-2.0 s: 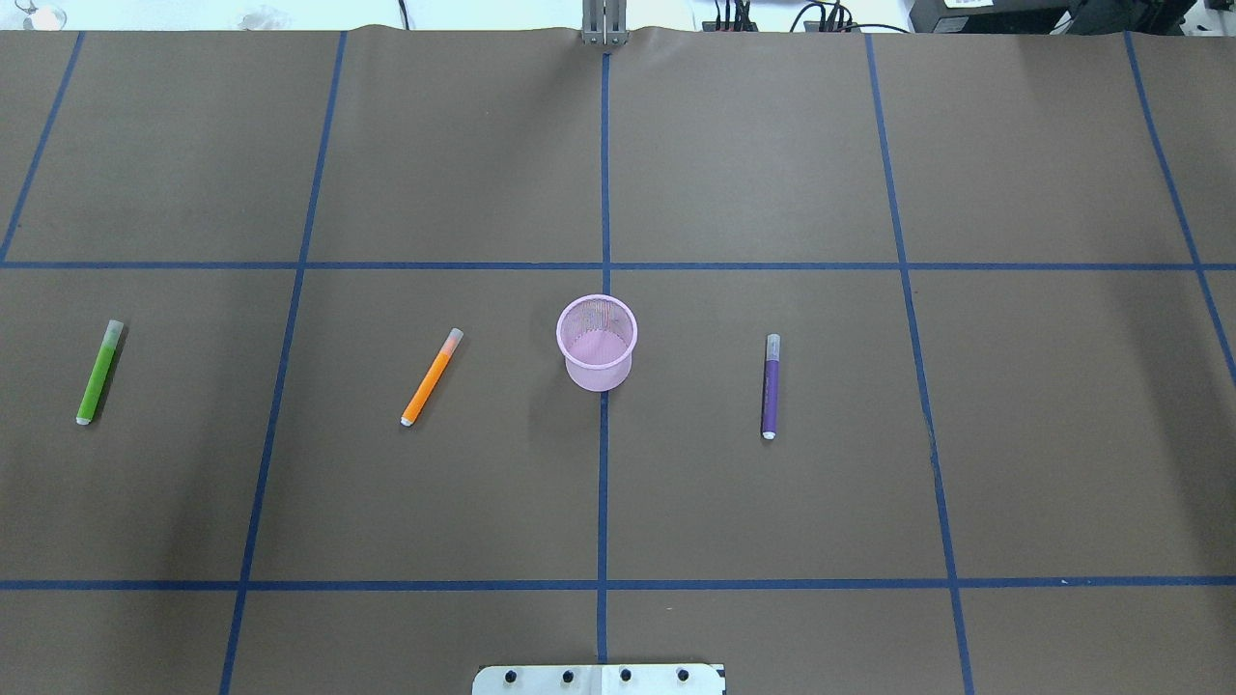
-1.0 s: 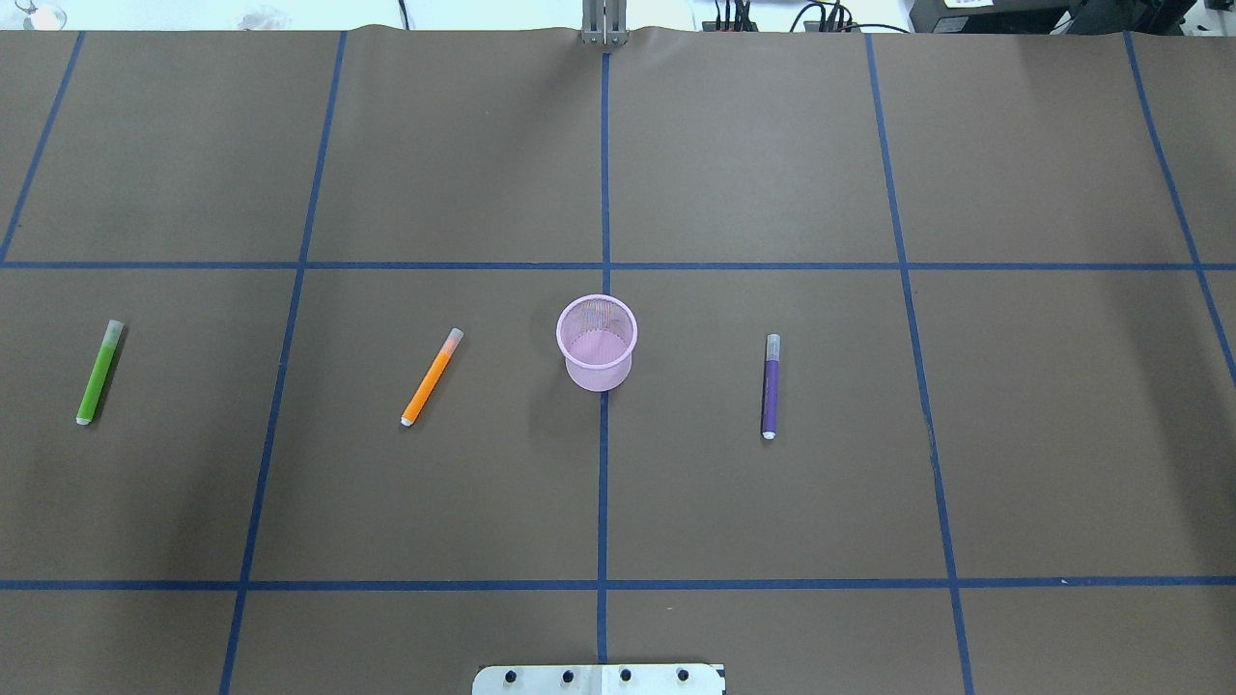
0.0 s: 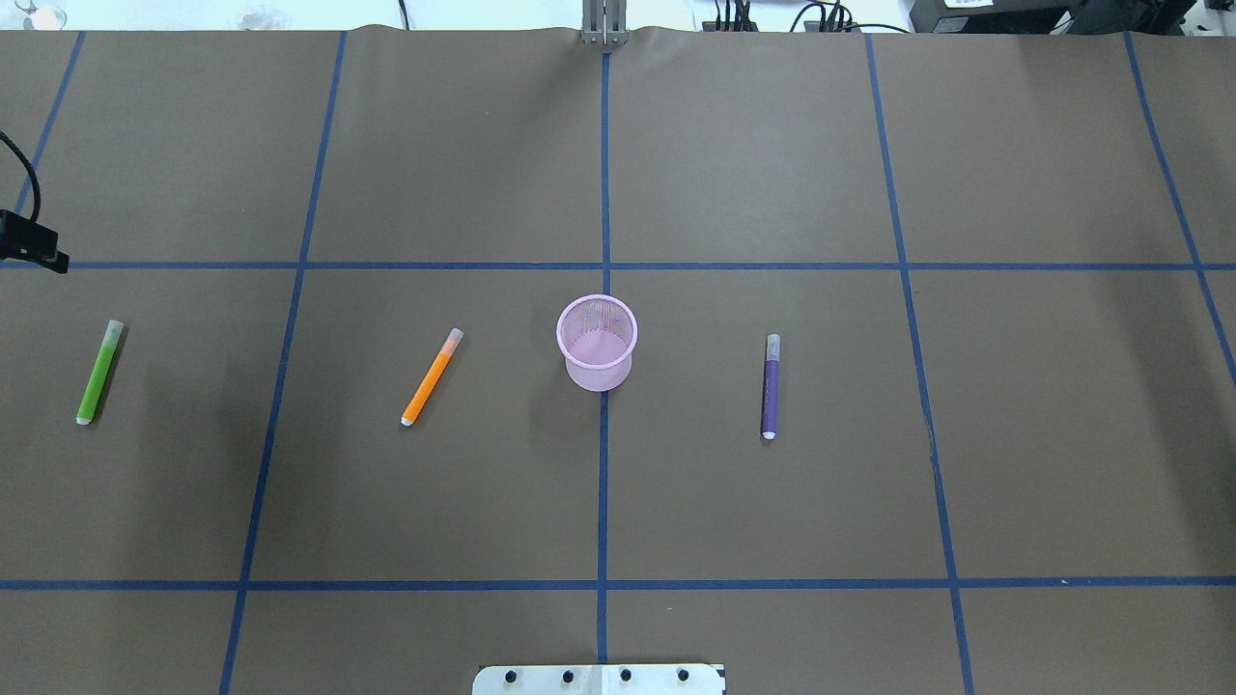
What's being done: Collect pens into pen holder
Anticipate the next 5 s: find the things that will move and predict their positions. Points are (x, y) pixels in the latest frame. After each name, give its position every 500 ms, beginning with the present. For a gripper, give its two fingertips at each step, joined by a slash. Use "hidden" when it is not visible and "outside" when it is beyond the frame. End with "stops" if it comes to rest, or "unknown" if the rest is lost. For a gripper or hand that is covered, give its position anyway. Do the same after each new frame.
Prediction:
robot's left gripper: outside/(63, 266) (53, 308)/(120, 305) (72, 322)/(136, 321) (98, 340)/(157, 341) (82, 361)/(140, 366) (75, 366)/(132, 372) (84, 370)/(130, 374) (87, 370)/(126, 374) (89, 369)/(121, 372) stops

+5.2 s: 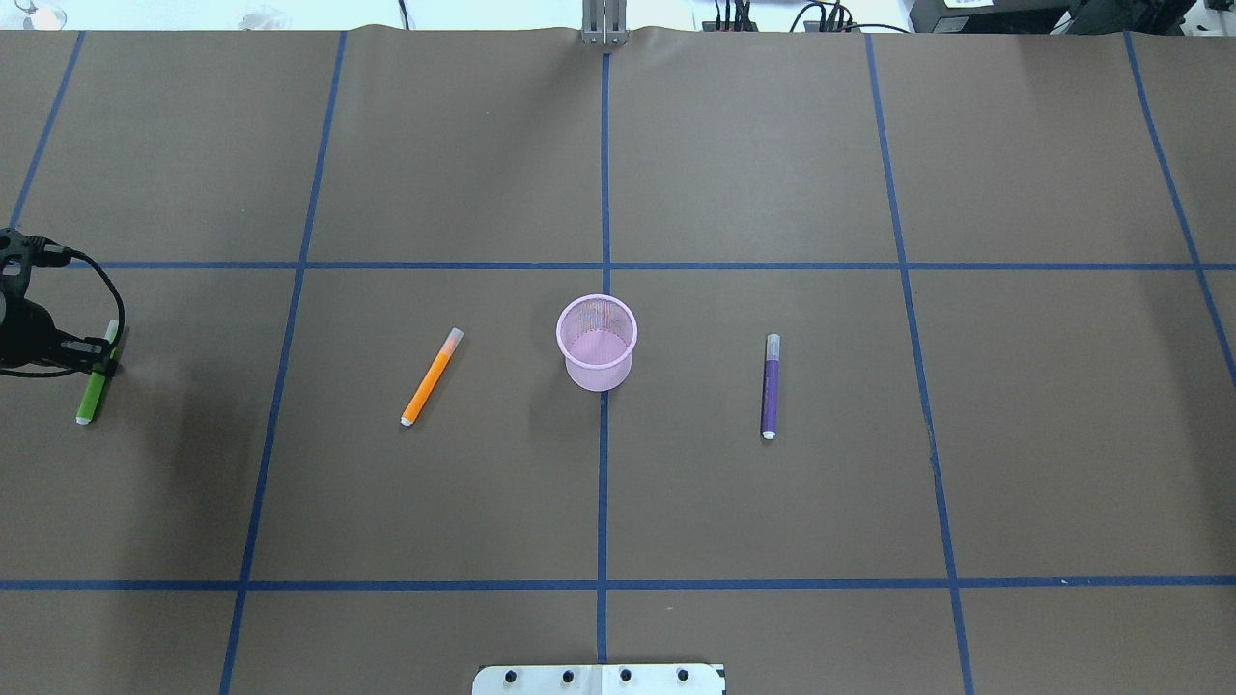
green pen: (99, 373) (88, 352) (79, 311) (110, 256) (141, 200) (170, 169) (192, 153) (203, 152) (210, 154) stops
robot's left gripper: (97, 368)/(115, 369) (92, 351)/(104, 352) (82, 307)/(96, 308) (99, 232)/(114, 232) (139, 184)/(155, 183) (167, 165)/(183, 163) (189, 148)/(205, 145) (205, 150)/(220, 148) stops

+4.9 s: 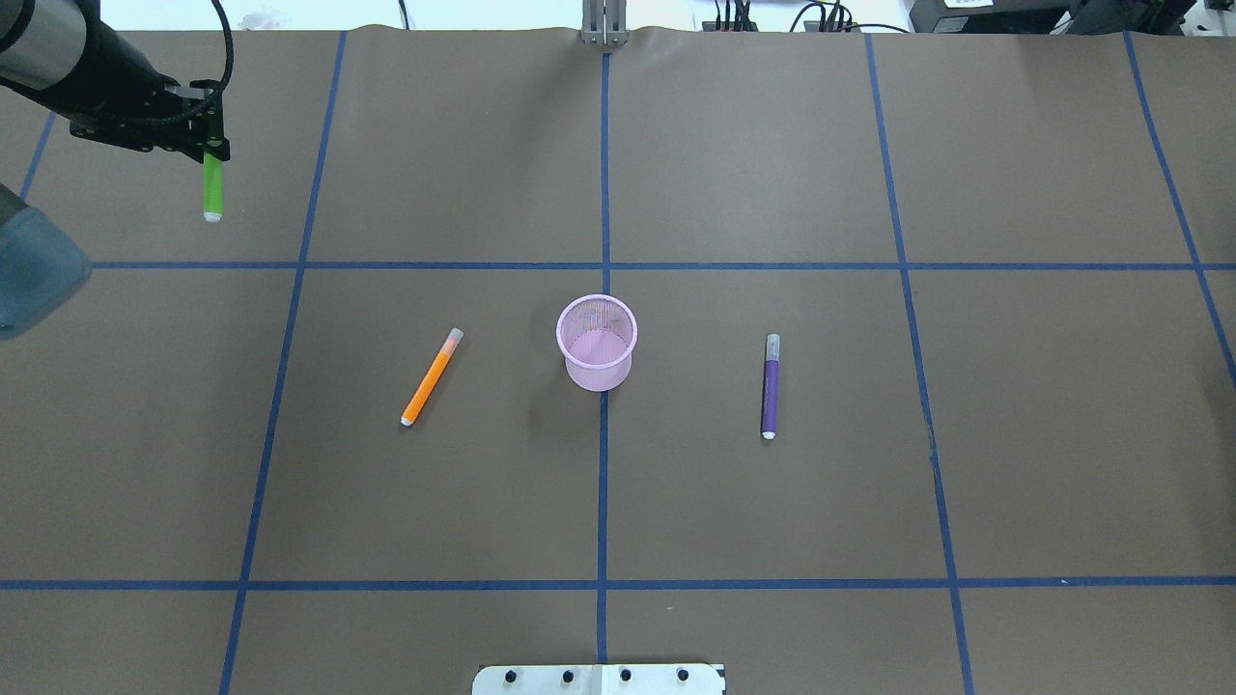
green pen: (212, 156) (213, 156) (214, 156) (214, 154) (215, 154) (226, 145) (249, 126) (364, 160) (455, 193) (513, 214) (572, 235)
robot's left gripper: (210, 155)/(226, 153) (211, 154)/(226, 152) (212, 153)/(228, 151) (213, 153)/(228, 151) (214, 153)/(229, 150) (220, 145)/(236, 143) (245, 125)/(262, 121) (356, 157)/(372, 152) (484, 222)/(499, 216) (556, 243)/(570, 238) (570, 235)/(584, 230)
robot's right gripper: outside outside outside outside outside outside outside outside outside outside (1232, 124)/outside

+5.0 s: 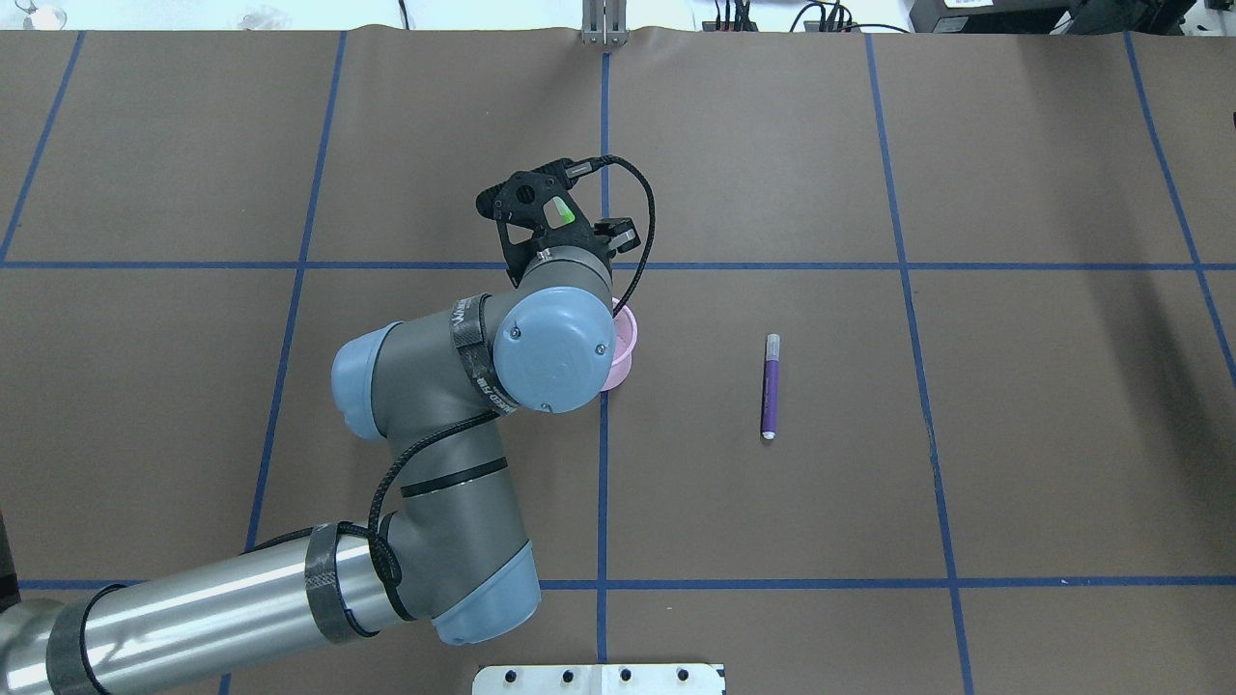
green pen: (574, 236) (582, 261) (587, 293) (595, 316) (599, 327) stops
yellow pen: hidden hidden hidden (1232, 154) (1203, 137) (1140, 114) (1062, 101) (1022, 104) (985, 117) (963, 127) (943, 137)
robot's left gripper: (571, 236)/(584, 230) (576, 255)/(589, 250) (581, 290)/(594, 286) (578, 301)/(594, 297) (557, 306)/(637, 284) (497, 273)/(585, 262) (421, 270)/(503, 280) (425, 306)/(495, 329) (433, 329)/(498, 349) (420, 336)/(484, 356) (418, 340)/(476, 358)
robot's right gripper: (1232, 124)/outside (1230, 123)/outside (1229, 122)/outside (1225, 117)/outside (1205, 87)/(1217, 86) (1124, 67)/(1135, 68) (1057, 51)/(1069, 53) (1016, 55)/(1028, 57) (977, 67)/(989, 69) (950, 79)/(962, 80) (938, 85)/(951, 86)

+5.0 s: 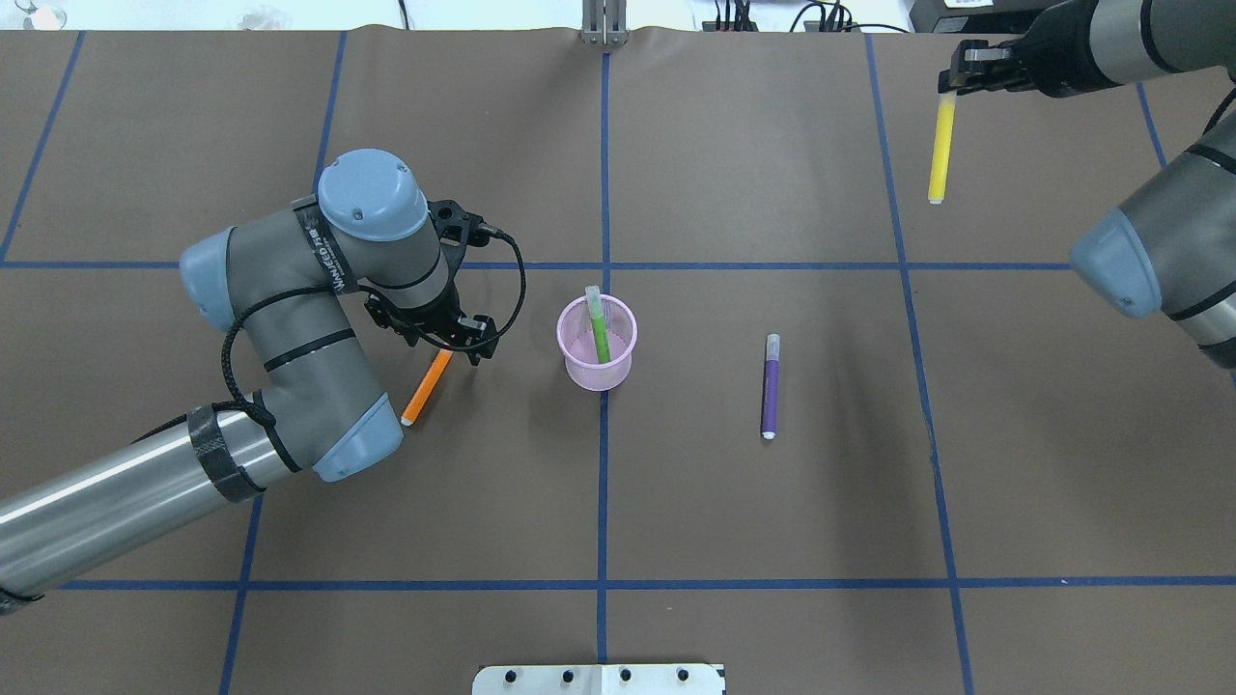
orange pen: (433, 376) (433, 376) (433, 376) (437, 378) (441, 380) (422, 337) (394, 274) (356, 208) (335, 184) stops
yellow pen: (942, 137) (932, 135) (927, 133) (927, 133) (927, 133) (898, 133) (857, 132) (781, 157) (691, 220) hidden hidden
robot's left gripper: (418, 340)/(476, 358) (421, 342)/(472, 358) (424, 345)/(468, 358) (436, 349)/(463, 357) (442, 355)/(459, 360) (450, 348)/(462, 351) (420, 277)/(434, 280) (351, 175)/(366, 175) (332, 155)/(346, 155) stops
robot's right gripper: (938, 85)/(951, 86) (926, 83)/(938, 84) (922, 82)/(935, 83) (921, 83)/(934, 84) (921, 81)/(934, 82) (920, 78)/(932, 79) (890, 62)/(902, 64) (778, 100)/(793, 101) (671, 179)/(687, 180) (607, 206)/(623, 207) (601, 217)/(616, 218)

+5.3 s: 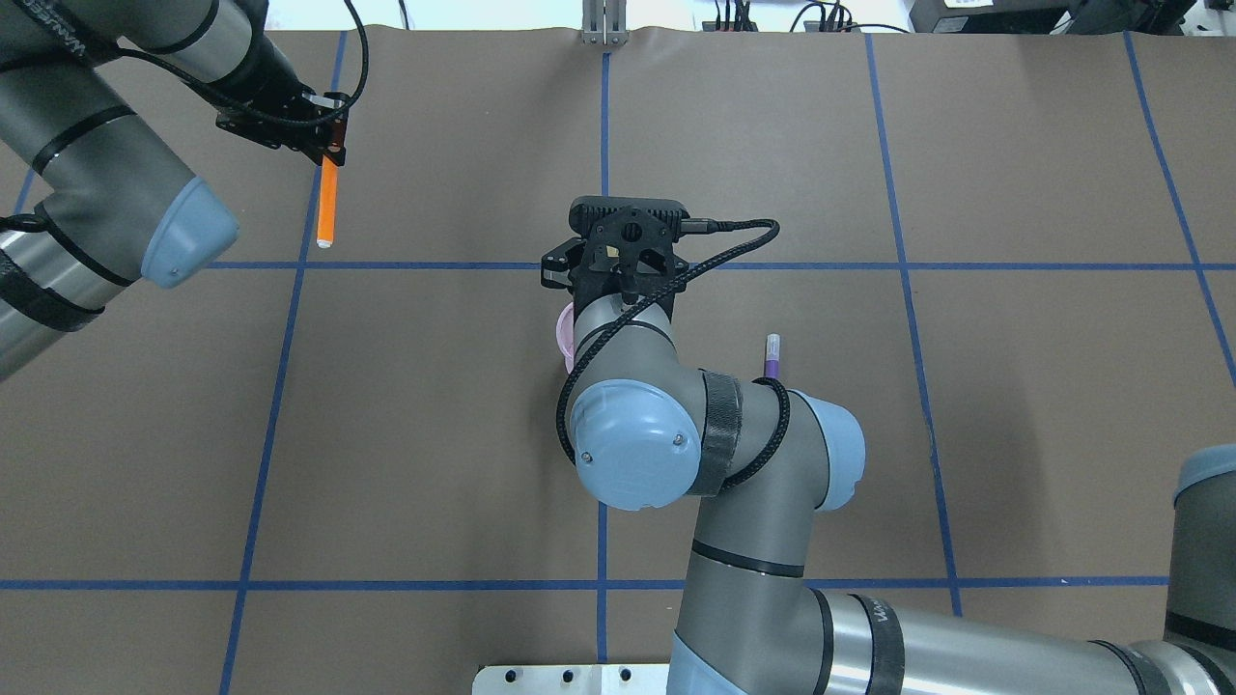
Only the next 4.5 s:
orange pen: (328, 185) (329, 185) (330, 185) (366, 161) (434, 138) (505, 159) (552, 203) (574, 241) (597, 267) (614, 281)
robot's left gripper: (327, 160)/(342, 159) (327, 161)/(341, 161) (330, 159)/(345, 159) (362, 131)/(377, 129) (425, 105)/(439, 100) (491, 125)/(506, 119) (535, 177)/(551, 172) (557, 225)/(573, 222) (578, 233)/(593, 230) (597, 245)/(611, 242)
robot's right gripper: (600, 230)/(615, 231) (600, 255)/(614, 255) (585, 268)/(639, 268) (571, 261)/(656, 262) (665, 257)/(744, 263) (724, 288)/(800, 289) (745, 302)/(818, 302) (749, 304)/(820, 306) stops

